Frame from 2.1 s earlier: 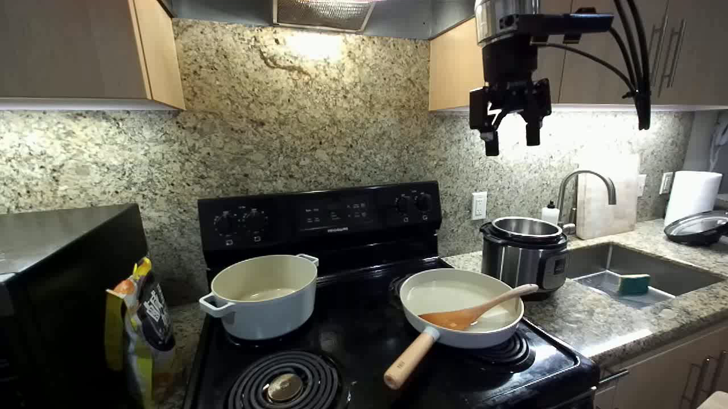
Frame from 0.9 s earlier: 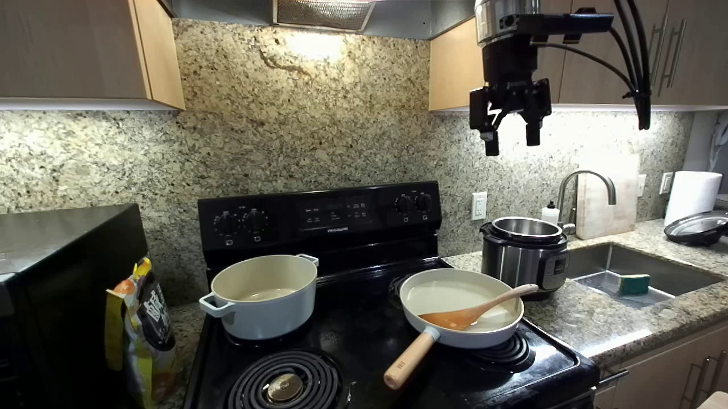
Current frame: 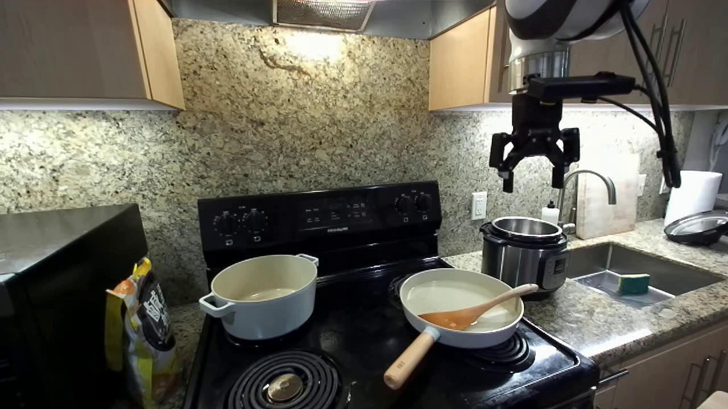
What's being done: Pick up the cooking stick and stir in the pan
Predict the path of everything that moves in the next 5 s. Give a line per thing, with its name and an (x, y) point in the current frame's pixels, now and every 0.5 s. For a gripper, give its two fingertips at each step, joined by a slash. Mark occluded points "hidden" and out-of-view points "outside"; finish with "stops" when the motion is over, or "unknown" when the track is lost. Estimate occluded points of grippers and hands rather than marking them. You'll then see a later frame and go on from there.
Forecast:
gripper: (557, 189)/(510, 193) (586, 232)/(533, 226) (597, 237)/(542, 228) (632, 226)/(574, 221) (602, 250)/(552, 242) (579, 265)/(539, 252) (579, 265)/(540, 252) (564, 284)/(537, 265) (571, 307)/(539, 290) (578, 303)/(543, 287) (561, 290)/(529, 273)

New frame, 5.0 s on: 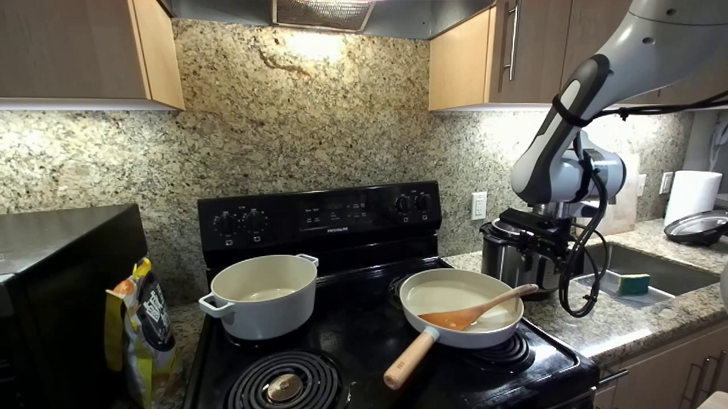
wooden spatula: (472, 311) (472, 311) (472, 311) (472, 311) (472, 311) (473, 311) (480, 310) (489, 304) (498, 297) (505, 291) (492, 289)
gripper: (561, 290)/(529, 273) (548, 292)/(517, 276) (543, 301)/(514, 285) (536, 301)/(521, 292) (531, 297)/(523, 292) (532, 295)/(524, 291) (539, 284)/(530, 279) (546, 274)/(537, 269) (569, 265)/(559, 260) (568, 255)/(559, 251) (558, 246)/(551, 241)

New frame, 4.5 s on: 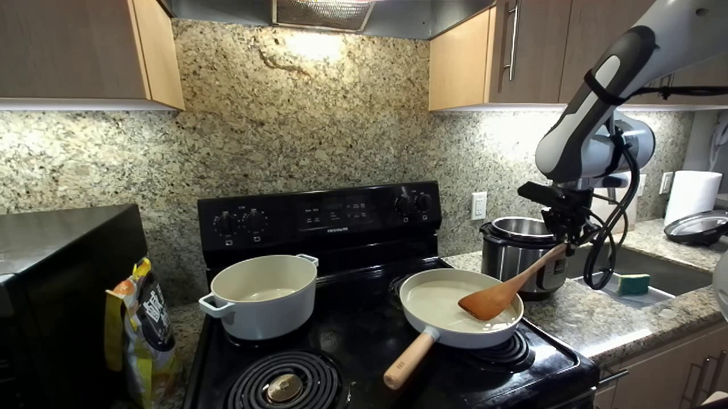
wooden spatula: (506, 291) (493, 289) (480, 287) (469, 287) (466, 296) (485, 304) (506, 297) (504, 288) (490, 283) (484, 287) (481, 295)
gripper: (569, 256)/(560, 251) (559, 246)/(552, 242) (543, 245)/(536, 240) (527, 253)/(520, 249) (524, 261)/(517, 257) (550, 266)/(541, 263) (569, 258)/(560, 254) (566, 247)/(557, 243) (549, 240)/(541, 237) (532, 243)/(524, 239) (524, 256)/(516, 252)

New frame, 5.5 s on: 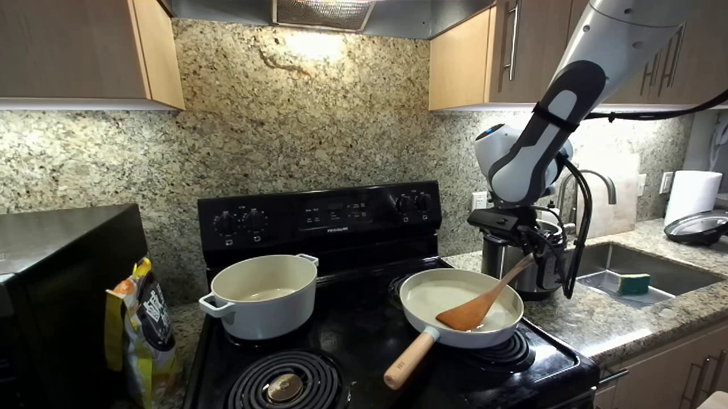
wooden spatula: (479, 303) (491, 293) (481, 286) (466, 288) (464, 297) (467, 297) (471, 291) (475, 285) (472, 288) (468, 292) (466, 298)
gripper: (540, 264)/(531, 261) (554, 252)/(546, 248) (540, 244)/(532, 241) (522, 243)/(514, 240) (517, 252)/(509, 250) (537, 258)/(529, 255) (547, 252)/(539, 249) (536, 240)/(528, 237) (516, 237)/(509, 234) (509, 244)/(502, 241) (523, 254)/(515, 251)

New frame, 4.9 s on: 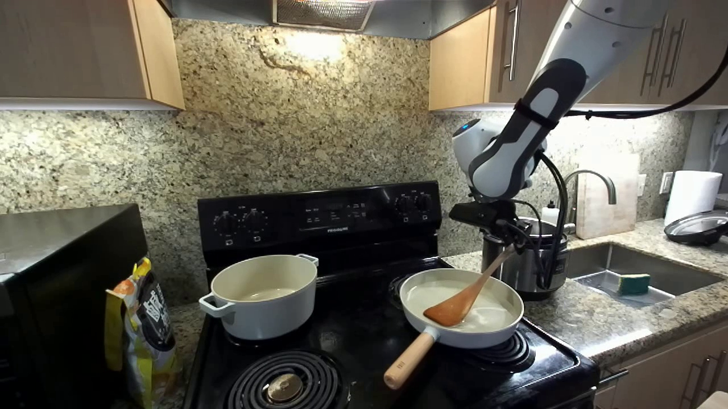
wooden spatula: (464, 297) (477, 300) (482, 292) (481, 283) (473, 271) (459, 278) (457, 293) (475, 304) (484, 301) (490, 295) (483, 296)
gripper: (521, 253)/(513, 251) (539, 257)/(530, 254) (549, 252)/(541, 249) (543, 238)/(535, 235) (530, 227)/(523, 223) (512, 231)/(505, 228) (510, 245)/(503, 242) (527, 257)/(518, 255) (546, 252)/(536, 250) (544, 243)/(535, 241) (527, 237)/(519, 234)

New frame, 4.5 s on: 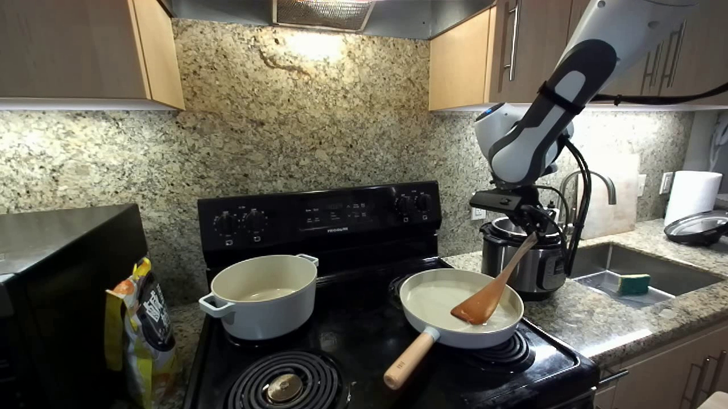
wooden spatula: (490, 294) (483, 296) (476, 298) (471, 299) (472, 288) (463, 282) (460, 286) (465, 295) (477, 296) (489, 290) (487, 281)
gripper: (543, 242)/(534, 240) (526, 237)/(518, 235) (516, 246)/(508, 244) (524, 249)/(515, 247) (528, 242)/(520, 239) (517, 229)/(510, 227) (504, 240)/(497, 238) (515, 250)/(507, 248) (538, 254)/(530, 252) (554, 246)/(546, 244) (545, 235)/(538, 232)

